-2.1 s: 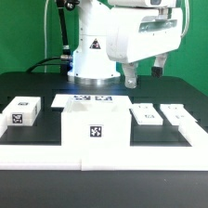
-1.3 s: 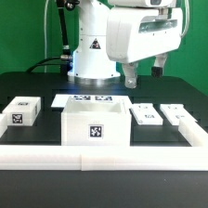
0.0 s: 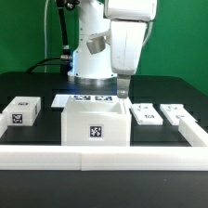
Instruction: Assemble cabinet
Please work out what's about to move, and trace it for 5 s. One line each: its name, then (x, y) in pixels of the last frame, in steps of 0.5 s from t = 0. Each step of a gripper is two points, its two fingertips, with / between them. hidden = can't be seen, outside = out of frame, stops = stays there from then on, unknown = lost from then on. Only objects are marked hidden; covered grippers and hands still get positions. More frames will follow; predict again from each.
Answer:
white cabinet body: (96, 121) (96, 121) (96, 121) (96, 121) (96, 121) (97, 121) (91, 120) (96, 122) (110, 127) (130, 130) (147, 132)
gripper: (122, 97)/(123, 87) (120, 97)/(121, 87) (112, 98)/(114, 89) (109, 105)/(111, 95) (108, 116)/(111, 104) (109, 113)/(110, 107) (110, 110)/(110, 109) (110, 110)/(110, 109) (122, 116)/(122, 115) (127, 117)/(127, 116) (156, 120)/(156, 119)

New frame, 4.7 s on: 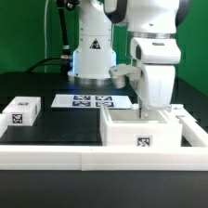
white cabinet body: (140, 132) (151, 132) (162, 133) stops
gripper: (139, 118)/(139, 118) (167, 121)/(166, 120) (167, 121)/(166, 119) (170, 125)/(163, 116) (171, 125)/(162, 112) (177, 101)/(169, 92) (176, 102)/(169, 93) (182, 103)/(173, 94) (180, 116)/(172, 106) (179, 114)/(175, 108) (177, 112)/(176, 111)

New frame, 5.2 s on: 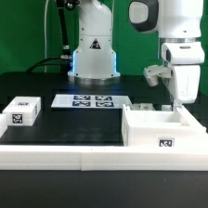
white cabinet door: (179, 115) (170, 96) (164, 97) (161, 98) (161, 99) (162, 100) (164, 100) (163, 102) (166, 106) (169, 109) (173, 115)
gripper: (177, 112)/(176, 111) (171, 94)/(170, 93) (160, 91)/(159, 91) (160, 93)/(159, 92) (160, 96)/(159, 95) (160, 96)/(159, 96) (162, 96)/(162, 95) (162, 98)/(162, 97) (163, 102)/(163, 101) (164, 103)/(164, 102) (170, 110)/(169, 109)

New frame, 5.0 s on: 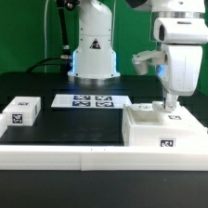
white cabinet door: (173, 115) (176, 119) stops
gripper: (170, 110)/(169, 109) (174, 115)/(173, 114) (173, 117)/(170, 111) (175, 121)/(169, 108) (169, 96)/(163, 86) (164, 94)/(159, 84) (153, 92)/(148, 84) (150, 106)/(146, 97) (148, 113)/(144, 102) (147, 113)/(145, 108) (146, 111)/(146, 110)

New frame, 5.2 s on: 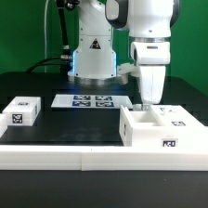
white cabinet door: (147, 114) (140, 99) (134, 98) (134, 98) (135, 100) (136, 101) (136, 101) (138, 103) (142, 108) (145, 113) (148, 117)
gripper: (146, 111)/(146, 110) (141, 96)/(141, 95) (133, 93)/(133, 92) (134, 93)/(134, 93) (135, 95)/(135, 94) (135, 96)/(135, 95) (134, 96)/(134, 95) (134, 97)/(134, 96) (141, 104)/(140, 103) (141, 104)/(140, 103) (145, 111)/(145, 110)

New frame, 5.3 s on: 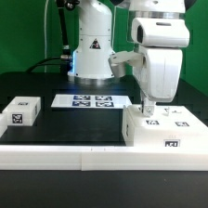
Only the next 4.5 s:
gripper: (147, 114)/(146, 113) (147, 116)/(145, 112) (150, 121)/(143, 108) (149, 104)/(145, 94) (144, 92)/(150, 85) (139, 91)/(158, 86) (136, 94)/(172, 91) (134, 96)/(175, 93) (139, 100)/(179, 99) (140, 101)/(179, 99)

